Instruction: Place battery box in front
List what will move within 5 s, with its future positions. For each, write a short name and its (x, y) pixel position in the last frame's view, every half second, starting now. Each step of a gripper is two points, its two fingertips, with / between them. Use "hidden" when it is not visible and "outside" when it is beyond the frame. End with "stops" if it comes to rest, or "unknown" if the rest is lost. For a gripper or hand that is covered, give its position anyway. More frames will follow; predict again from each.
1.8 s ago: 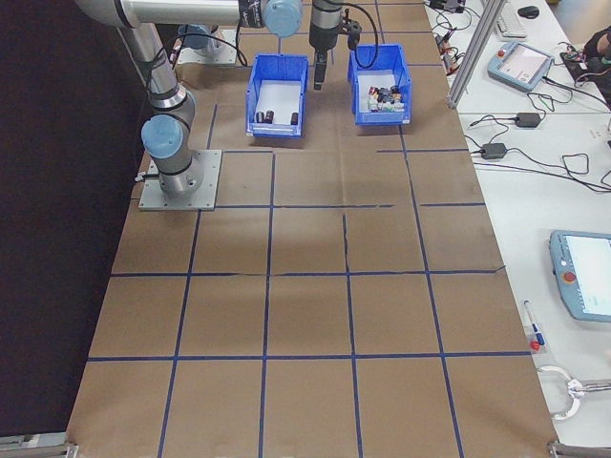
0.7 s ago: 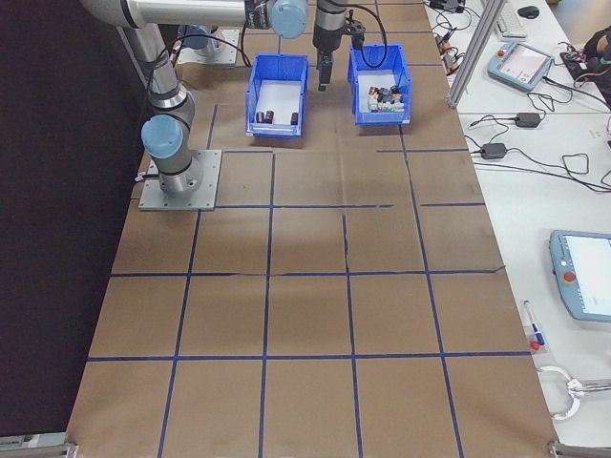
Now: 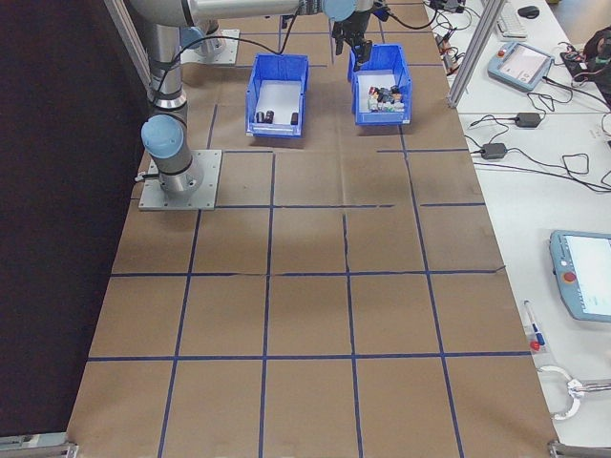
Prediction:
blue bin with dark batteries: (278, 95) (278, 95) (278, 95) (278, 95) (278, 95) (278, 95) (278, 95) (278, 95) (287, 84) (308, 60) (330, 53)
blue bin with colorful buttons: (380, 85) (380, 85) (380, 85) (380, 85) (380, 85) (381, 85) (388, 90) (396, 94) (396, 107) (386, 132) (375, 148)
robot's left gripper: (271, 18)/(286, 28) (252, 34)/(274, 41) (246, 49)/(269, 52) (249, 65)/(271, 67) (245, 74)/(268, 77) (247, 79)/(267, 82) (252, 86)/(260, 88) (257, 88)/(257, 88) (265, 79)/(265, 79) (287, 53)/(287, 53) (316, 34)/(316, 34)
robot's right gripper: (338, 56)/(354, 72) (339, 52)/(362, 61) (342, 54)/(366, 55) (341, 61)/(365, 61) (343, 72)/(365, 72) (351, 75)/(354, 75) (356, 71)/(356, 71) (365, 68)/(365, 68) (375, 88)/(375, 88) (364, 112)/(364, 112) (338, 134)/(338, 134)

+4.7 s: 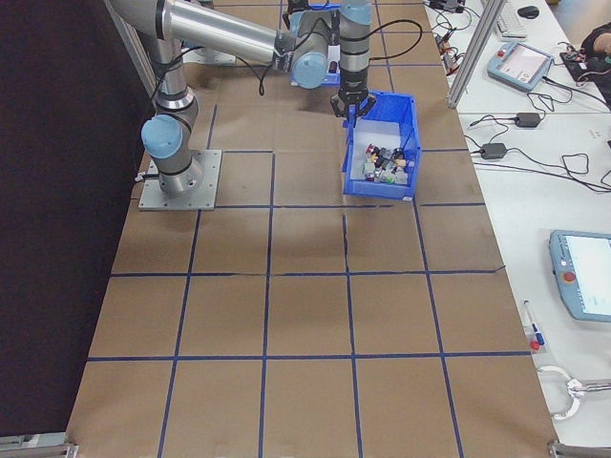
blue bin with dark batteries: (319, 48) (341, 57) (363, 67) (379, 77) (378, 89) (376, 92) (374, 94) stops
blue bin with colorful buttons: (381, 145) (369, 152) (357, 158) (348, 163) (348, 163) (336, 160) (323, 156) (311, 145) (303, 130) (300, 117) (297, 103)
robot's left gripper: (302, 41)/(302, 41) (331, 35)/(331, 35) (351, 51)/(351, 51) (356, 76)/(356, 76) (343, 83)/(360, 82) (335, 80)/(357, 80) (337, 40)/(358, 45) (345, 2)/(359, 12) outside outside outside
robot's right gripper: (353, 125)/(353, 125) (325, 141)/(325, 141) (316, 147)/(316, 147) (316, 147)/(316, 147) (315, 147)/(315, 147) (309, 148)/(309, 148) (292, 145)/(292, 145) (282, 132)/(282, 132) (275, 118)/(275, 118) (273, 102)/(273, 102) (272, 90)/(272, 90)

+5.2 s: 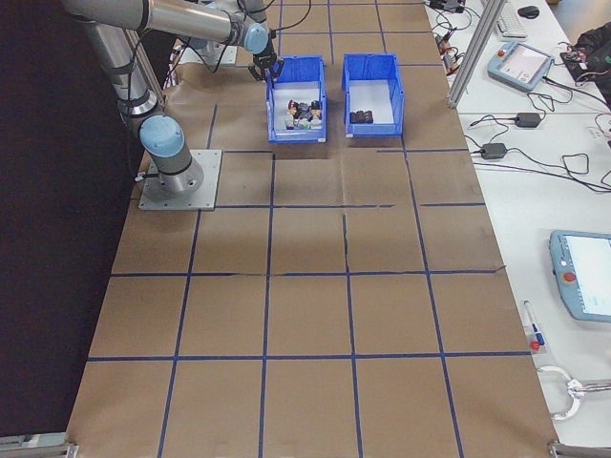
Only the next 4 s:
robot's right gripper: (273, 88)/(273, 88) (260, 87)/(283, 84) (265, 84)/(288, 81) (276, 81)/(299, 81) (288, 88)/(305, 98) (294, 84)/(295, 101) (313, 68)/(308, 87) (324, 73)/(319, 92) (323, 69)/(320, 88)

